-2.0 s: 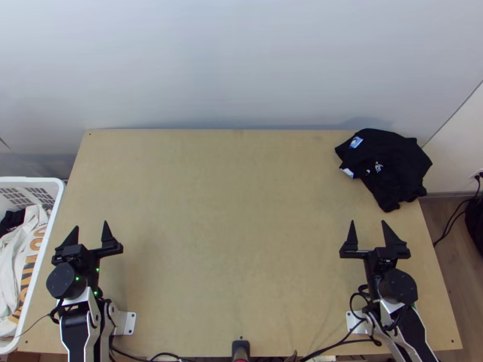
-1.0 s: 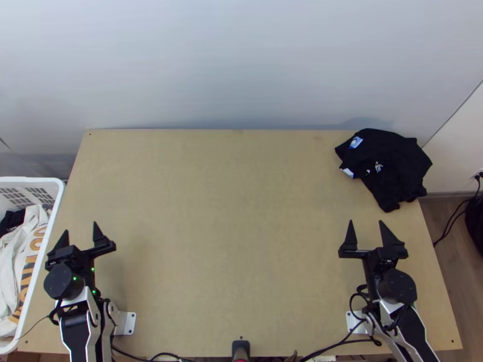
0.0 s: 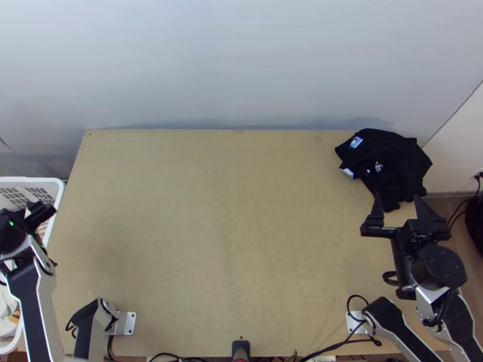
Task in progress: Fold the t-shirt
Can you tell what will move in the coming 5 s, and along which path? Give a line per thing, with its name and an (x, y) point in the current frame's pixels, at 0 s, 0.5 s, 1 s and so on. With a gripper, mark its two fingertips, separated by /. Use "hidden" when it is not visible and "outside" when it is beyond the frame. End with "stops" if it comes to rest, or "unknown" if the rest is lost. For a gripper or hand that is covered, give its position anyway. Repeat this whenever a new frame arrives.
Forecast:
white printed t-shirt: (17, 268) (17, 268) (17, 268) (17, 268) (15, 260) (11, 215) (95, 148) (185, 189) (231, 221) (238, 232) (238, 232)
robot's left gripper: (1, 222)/(30, 202) outside/(0, 231) outside/(11, 250) (7, 269)/(16, 258) outside outside (58, 120)/(58, 120) (189, 163)/(189, 163) (272, 207)/(291, 216) (252, 214)/(279, 226) (216, 219)/(240, 229)
robot's right gripper: (375, 191)/(415, 193) (382, 186)/(422, 191) (385, 183)/(425, 190) (387, 187)/(426, 194) (388, 191)/(427, 199) (398, 183)/(438, 192) (409, 177)/(451, 188) (424, 185)/(467, 198) (423, 192)/(465, 206) (373, 197)/(407, 206) (343, 204)/(373, 210)

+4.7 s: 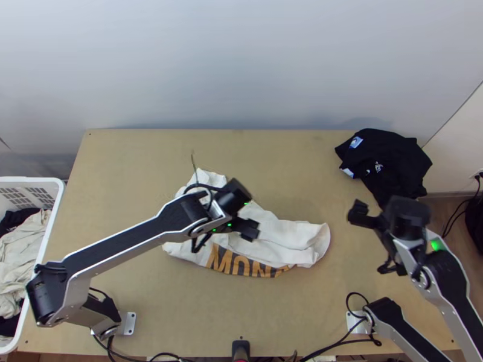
white printed t-shirt: (238, 232) (238, 232) (238, 232) (238, 231) (238, 230) (247, 209) (265, 173) (294, 117) (279, 132) (278, 194) (263, 219)
robot's left gripper: (229, 217)/(255, 228) (217, 223)/(237, 232) (224, 227)/(224, 227) (216, 215)/(216, 215) (213, 212)/(213, 212) (206, 186)/(206, 186) (193, 106)/(193, 106) (127, 14)/(127, 14) (60, 8)/(60, 8) (158, 115)/(158, 115) (174, 181)/(174, 181)
robot's right gripper: (354, 198)/(386, 206) (341, 208)/(371, 214) (333, 220)/(359, 226) (320, 230)/(343, 235) (321, 235)/(329, 237) (338, 211)/(338, 211) (398, 142)/(398, 142) outside outside outside (340, 119)/(340, 119)

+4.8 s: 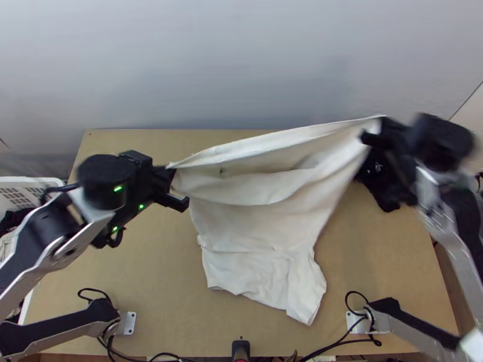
white printed t-shirt: (266, 215) (258, 226) (257, 230) (256, 230) (255, 229) (255, 229) (254, 224) (254, 215) (263, 218) (271, 224) (273, 225)
robot's left gripper: (175, 165)/(175, 165) (177, 183)/(177, 183) (183, 166)/(183, 166) (180, 156)/(180, 156) (177, 155)/(177, 155) (174, 159)/(174, 159) (168, 156)/(168, 156) (159, 143)/(159, 143) (163, 152)/(169, 149) (175, 159)/(191, 153) (215, 174)/(232, 172)
robot's right gripper: (379, 114)/(379, 114) (311, 126)/(311, 126) (289, 130)/(308, 139) (266, 171)/(289, 180) (255, 190)/(275, 197) (267, 183)/(272, 185) (296, 158)/(297, 158) (323, 121)/(323, 121) (328, 107)/(329, 107) (338, 110)/(338, 110) (348, 111)/(348, 111)

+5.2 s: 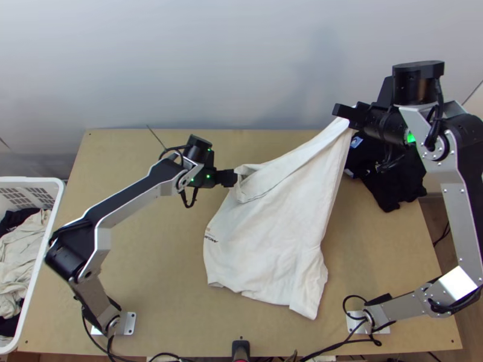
white printed t-shirt: (273, 225) (274, 226) (275, 227) (275, 228) (277, 212) (280, 172) (282, 132) (282, 142) (281, 163) (259, 185) (251, 193)
robot's left gripper: (219, 180)/(236, 179) (210, 179)/(226, 177) (233, 183)/(249, 184) (247, 184)/(264, 185) (250, 175)/(250, 175) (209, 119)/(209, 119) (143, 71)/(143, 71) (53, 59)/(53, 59) (93, 84)/(93, 84) (137, 135)/(137, 135) (134, 144)/(134, 144)
robot's right gripper: (349, 112)/(349, 112) (351, 114)/(351, 114) (352, 120)/(352, 120) (355, 121)/(355, 121) (358, 122)/(358, 122) (391, 89)/(391, 89) (442, 43)/(442, 43) outside (472, 39)/(472, 39) (350, 75)/(351, 75) (296, 104)/(296, 104)

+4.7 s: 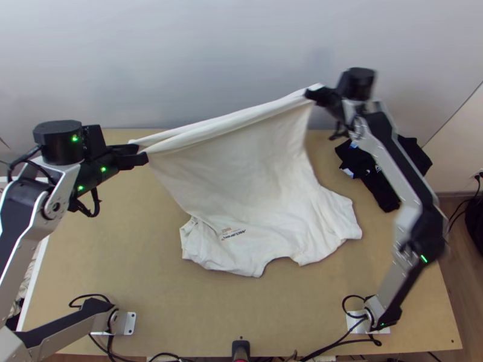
white printed t-shirt: (253, 189) (249, 196) stops
robot's left gripper: (134, 144)/(134, 144) (138, 129)/(138, 129) (149, 108)/(149, 108) (159, 108)/(159, 108) (162, 113)/(162, 113) (158, 118)/(158, 118) (157, 122)/(157, 122) (159, 124)/(159, 124) stops
robot's right gripper: (320, 88)/(321, 88) (290, 110)/(290, 110) (287, 112)/(290, 113) (270, 106)/(293, 114) (230, 171)/(256, 165) (183, 228)/(207, 213) (185, 250)/(198, 241) (219, 232)/(219, 232) (233, 220)/(240, 217) (196, 235)/(214, 224) (181, 250)/(203, 234)

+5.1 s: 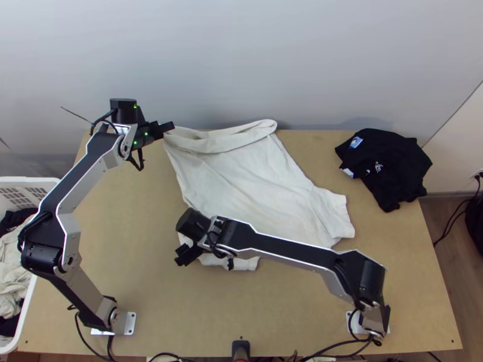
white printed t-shirt: (249, 198) (249, 198) (245, 175) (220, 128) (219, 83) (241, 75) (239, 130) (237, 184) (235, 224) (235, 241) (232, 243)
robot's left gripper: (160, 128)/(160, 128) (159, 126)/(159, 126) (138, 102)/(138, 102) (73, 43)/(73, 43) outside outside (85, 49)/(85, 49) (117, 171)/(117, 171) (131, 265)/(131, 265) (124, 273)/(135, 279) (126, 232)/(151, 232)
robot's right gripper: (181, 250)/(201, 236) (197, 238)/(197, 237) (240, 169)/(240, 169) (326, 98)/(326, 98) (382, 38)/(382, 38) (411, 12)/(411, 12) (368, 85)/(368, 85) (346, 174)/(347, 174) (332, 239)/(332, 239) (321, 267)/(338, 261) (317, 240)/(344, 235)

